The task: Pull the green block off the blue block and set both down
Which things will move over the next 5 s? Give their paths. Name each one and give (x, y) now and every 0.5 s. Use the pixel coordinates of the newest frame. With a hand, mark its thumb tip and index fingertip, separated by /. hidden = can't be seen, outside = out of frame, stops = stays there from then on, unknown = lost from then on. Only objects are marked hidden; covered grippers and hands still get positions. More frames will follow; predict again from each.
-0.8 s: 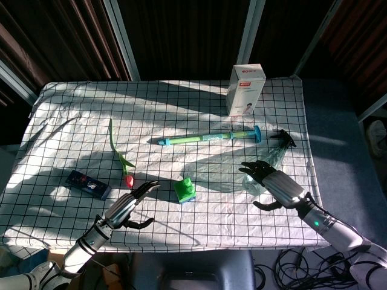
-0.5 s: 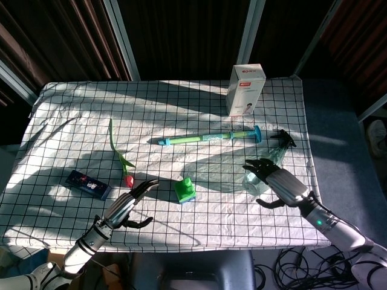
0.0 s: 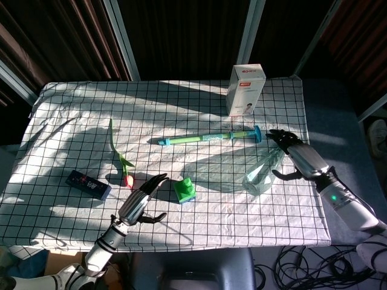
green block: (184, 189) (184, 189) (184, 189) (184, 193) (174, 183) (172, 174) (177, 176) (179, 177) (178, 178) (172, 173) (153, 172)
blue block: (186, 194) (186, 194) (186, 194) (186, 197) (179, 187) (181, 178) (187, 179) (189, 180) (189, 180) (198, 175) (213, 168)
left robot hand: (166, 214)/(169, 178) (184, 208)/(187, 173) (193, 203)/(196, 173) (193, 202)/(195, 182) (182, 191)/(182, 172) (179, 182)/(179, 162) (184, 184)/(183, 163) (185, 185)/(184, 165) (185, 185)/(184, 164) (179, 181)/(178, 159) (161, 180)/(159, 159)
right robot hand: (272, 170)/(266, 135) (276, 163)/(270, 127) (280, 160)/(275, 124) (283, 161)/(279, 125) (276, 164)/(271, 127) (241, 175)/(231, 136) (207, 184)/(194, 146) (197, 188)/(186, 161) (195, 189)/(186, 163) (204, 185)/(195, 160) (219, 178)/(211, 154)

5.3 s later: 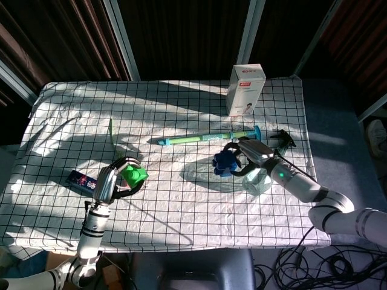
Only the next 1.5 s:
green block: (134, 175) (127, 188) (129, 190) (132, 190)
left robot hand: (143, 181)/(140, 164) (135, 195)/(134, 180) (135, 198)/(133, 169) (108, 198)/(102, 166)
right robot hand: (231, 172)/(224, 150) (232, 171)/(227, 149) (227, 170)/(220, 140) (250, 166)/(244, 131)

